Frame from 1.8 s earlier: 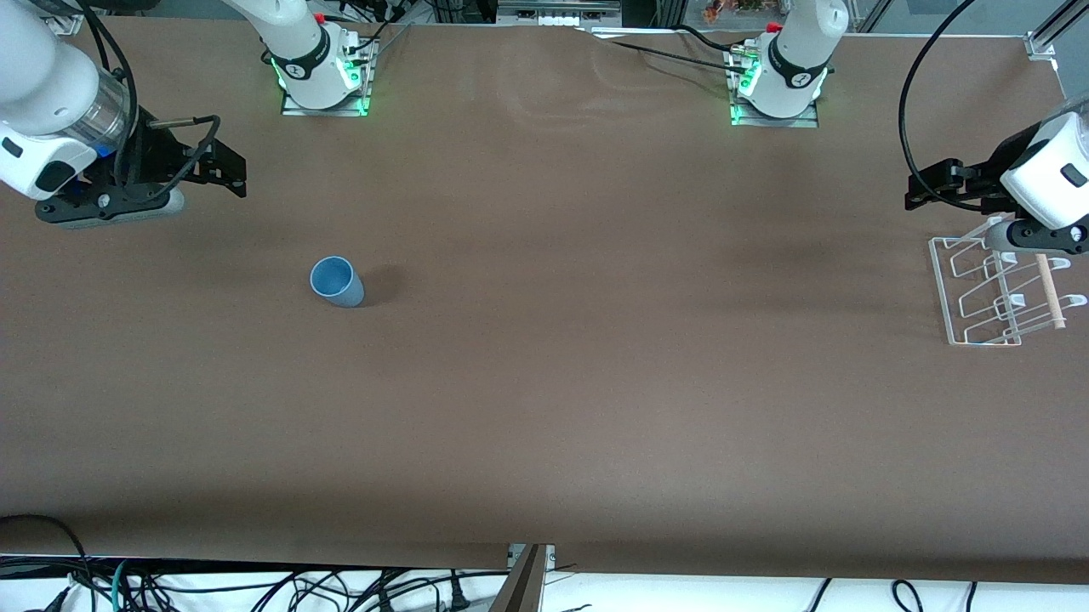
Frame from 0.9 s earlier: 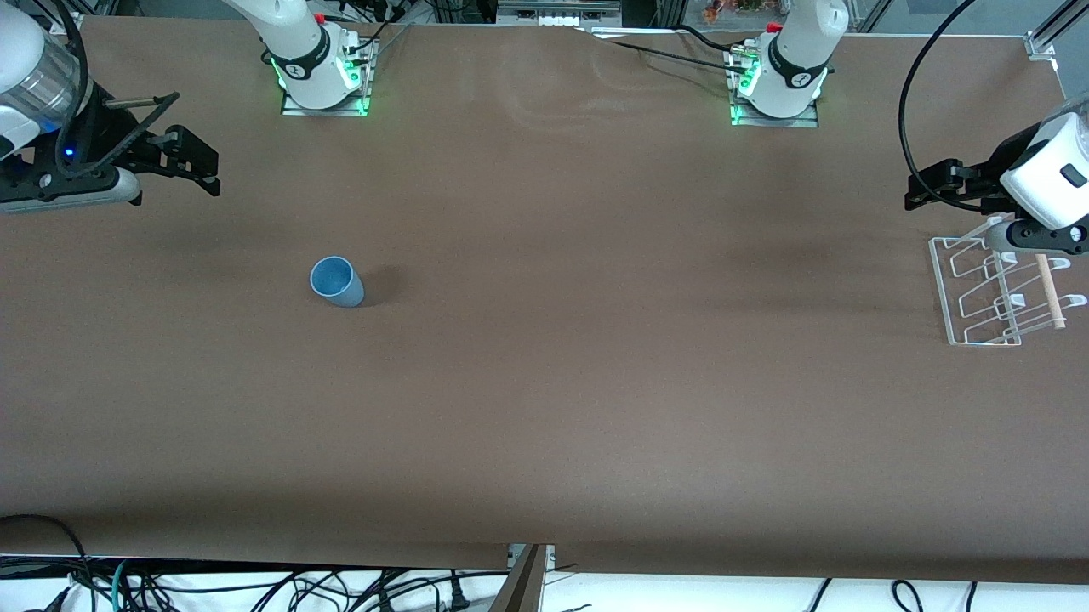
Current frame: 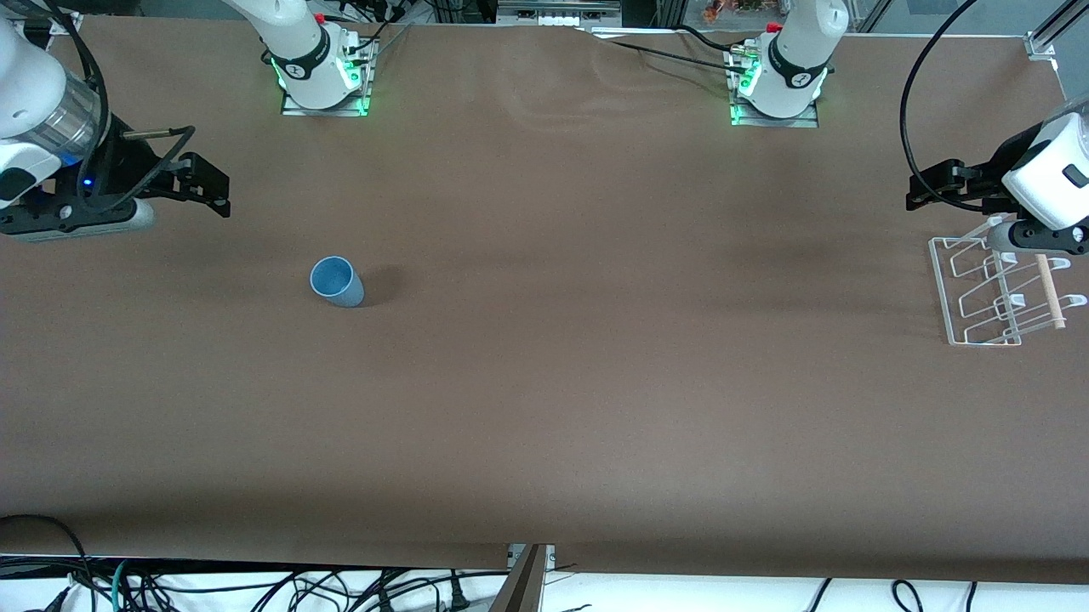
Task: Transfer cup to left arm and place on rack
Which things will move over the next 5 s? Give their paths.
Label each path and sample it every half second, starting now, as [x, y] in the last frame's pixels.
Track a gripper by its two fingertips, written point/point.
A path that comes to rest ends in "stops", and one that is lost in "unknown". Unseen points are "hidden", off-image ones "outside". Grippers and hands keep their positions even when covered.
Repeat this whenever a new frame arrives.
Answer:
blue plastic cup: [337, 280] [337, 280] [337, 280] [337, 280] [337, 280] [337, 280] [337, 280] [337, 280] [338, 280] [353, 269] [435, 266]
robot's left gripper: [911, 202]/[981, 206] [910, 203]/[979, 207] [912, 207]/[981, 210] [909, 205]/[978, 209] [893, 204]/[958, 210] [889, 192]/[944, 225] [889, 199]/[932, 245] [888, 203]/[924, 253] [874, 205]/[907, 255] [877, 207]/[908, 259] [848, 218]/[870, 273]
robot's right gripper: [155, 220]/[224, 212] [150, 220]/[220, 213] [202, 247]/[265, 238] [226, 252]/[285, 244] [256, 270]/[308, 261] [275, 288]/[323, 272] [285, 288]/[330, 271] [298, 287]/[335, 274] [321, 286]/[323, 285] [322, 280]/[325, 279] [415, 251]/[417, 251]

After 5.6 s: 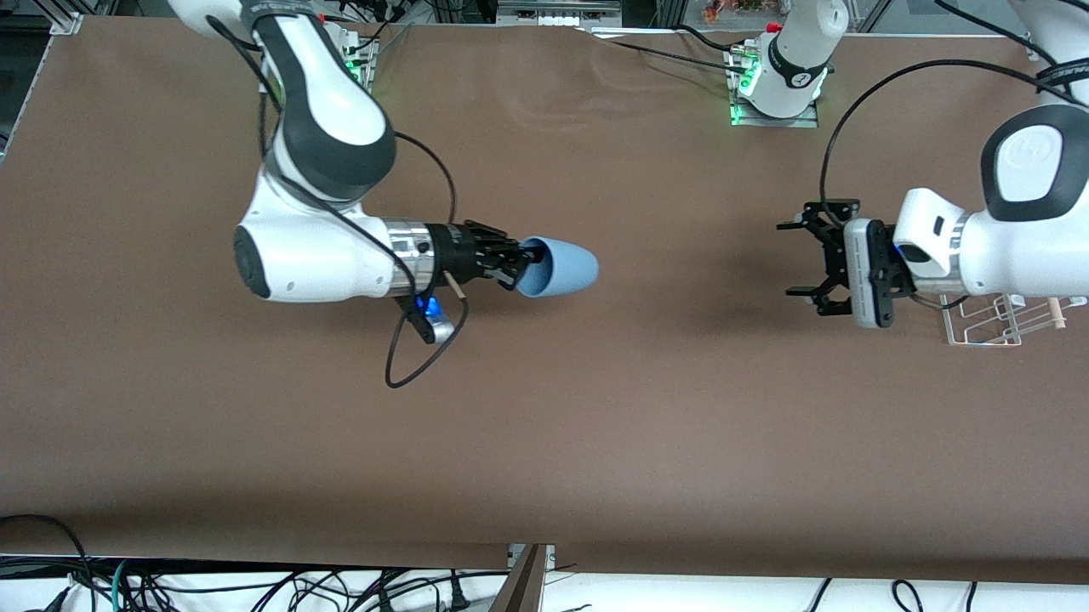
blue plastic cup: [556, 267] [627, 293] [634, 307] [633, 309] [631, 309] [630, 309] [630, 309] [630, 309] [631, 310] [650, 315] [801, 331]
robot's left gripper: [779, 228]/[788, 288] [711, 228]/[716, 290] [706, 256]/[713, 319] [701, 288]/[717, 351] [666, 294]/[682, 356] [632, 282]/[644, 343] [635, 285]/[646, 344] [634, 296]/[643, 341] [632, 296]/[641, 341] [654, 300]/[663, 345] [806, 311]/[819, 354]
robot's right gripper: [540, 251]/[542, 253] [622, 270]/[623, 273] [629, 282]/[630, 285] [627, 284]/[628, 287] [626, 285]/[627, 288] [625, 286]/[625, 289] [625, 287]/[625, 290] [625, 285]/[625, 288] [616, 282]/[620, 305] [543, 279]/[553, 340] [474, 247]/[500, 299]

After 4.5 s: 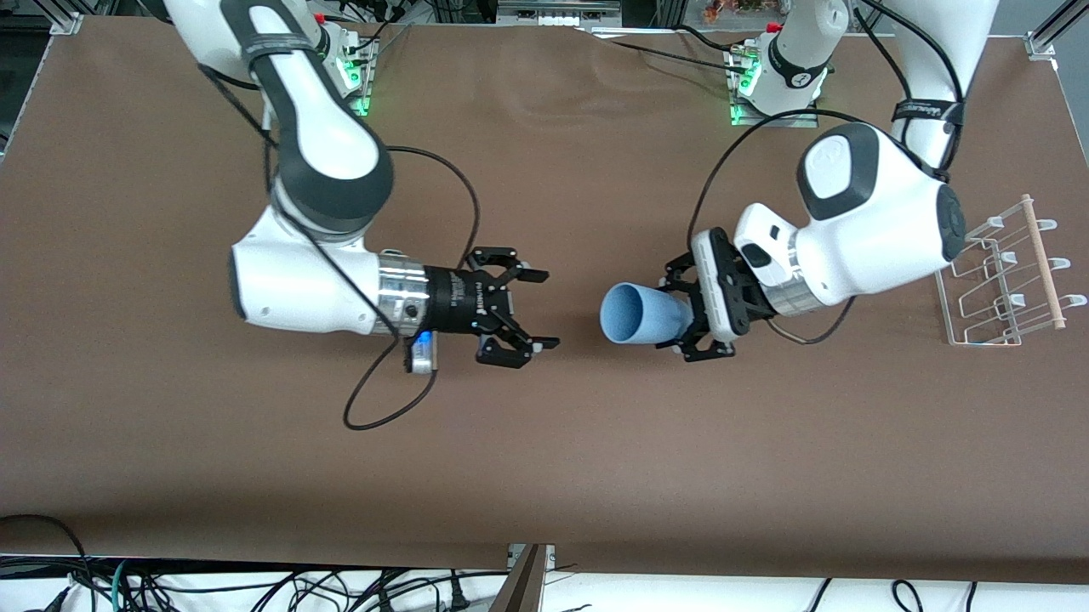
blue plastic cup: [645, 315] [796, 331] [944, 304] [1045, 289] [1061, 301] [1069, 313] [1078, 313] [1061, 308] [1008, 316] [995, 316] [991, 316]
robot's left gripper: [651, 299]/[661, 344] [799, 311]/[811, 354] [986, 286]/[997, 329] outside outside outside outside [1081, 292]/[1079, 330] [1076, 287]/[1073, 328] outside [1069, 251]/outside
robot's right gripper: [545, 279]/[555, 339] [477, 249]/[502, 301] [378, 200]/[418, 236] [266, 163]/[316, 176] [192, 193]/[250, 190] [154, 215]/[222, 211] [138, 228]/[209, 225] [173, 244]/[242, 244] [167, 243]/[236, 246] [154, 246]/[221, 250] [165, 241]/[231, 245]

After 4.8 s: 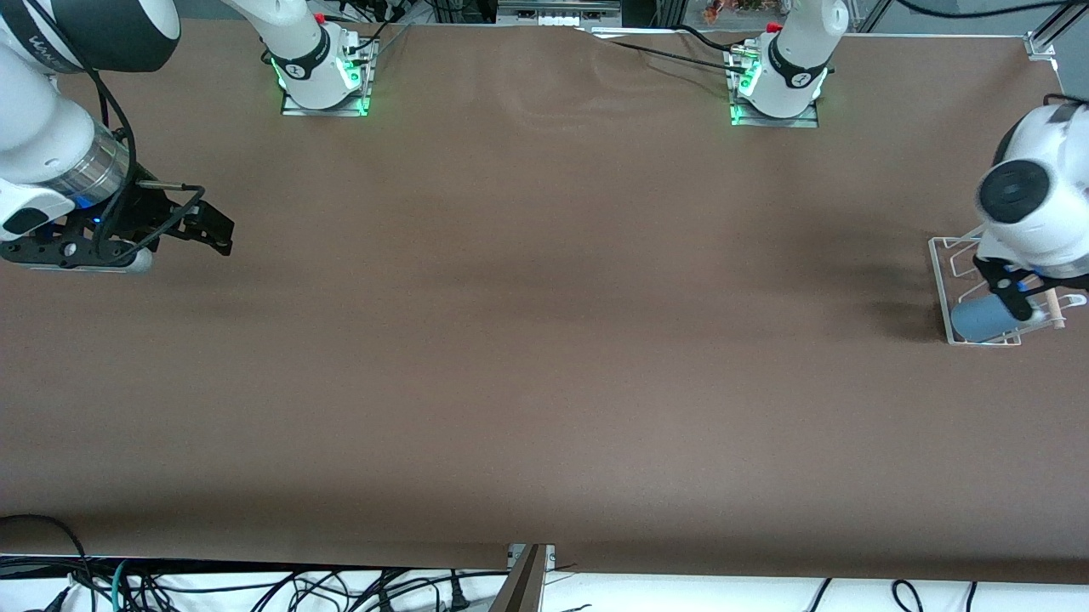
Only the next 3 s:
robot's left gripper: outside [1034, 238]/outside [965, 230]/[1038, 248] [926, 219]/[990, 229] [954, 218]/[1019, 221] [955, 215]/[1025, 220] [947, 221]/[1016, 226]
robot's right gripper: [159, 246]/[225, 249] [169, 231]/[234, 234] stops

